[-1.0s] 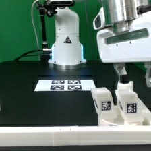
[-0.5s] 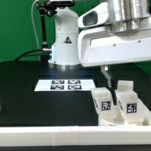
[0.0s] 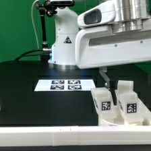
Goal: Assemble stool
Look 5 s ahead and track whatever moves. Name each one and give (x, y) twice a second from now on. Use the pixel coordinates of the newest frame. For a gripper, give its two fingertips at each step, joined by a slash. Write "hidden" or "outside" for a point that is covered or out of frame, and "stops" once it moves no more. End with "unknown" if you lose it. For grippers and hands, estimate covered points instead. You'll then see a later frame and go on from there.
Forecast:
white stool leg: (130, 107) (130, 107) (130, 107) (130, 107) (130, 107) (130, 107) (129, 107) (129, 107) (130, 107) (132, 107) (135, 106)
gripper: (115, 88)/(149, 84) (117, 87)/(145, 83) (123, 88)/(140, 83) (128, 91)/(130, 85) (135, 94)/(126, 87) (135, 101)/(125, 93) (131, 99)/(126, 95) (129, 99)/(128, 95) (125, 98)/(131, 95) (125, 96)/(139, 96) (127, 94)/(144, 95)

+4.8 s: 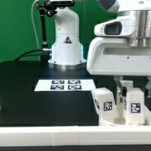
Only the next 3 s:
white stool leg: (134, 106) (135, 106) (137, 106) (139, 106) (140, 105) (137, 105) (130, 104)
white stool seat with two legs: (117, 110) (117, 110) (117, 110) (117, 110) (118, 108) (116, 105) (109, 107)
gripper: (126, 95)/(142, 96) (129, 94)/(145, 96) (131, 94)/(146, 96) (137, 94)/(147, 97) (145, 93)/(147, 97) (147, 93)/(145, 97) (150, 83)/(147, 90)

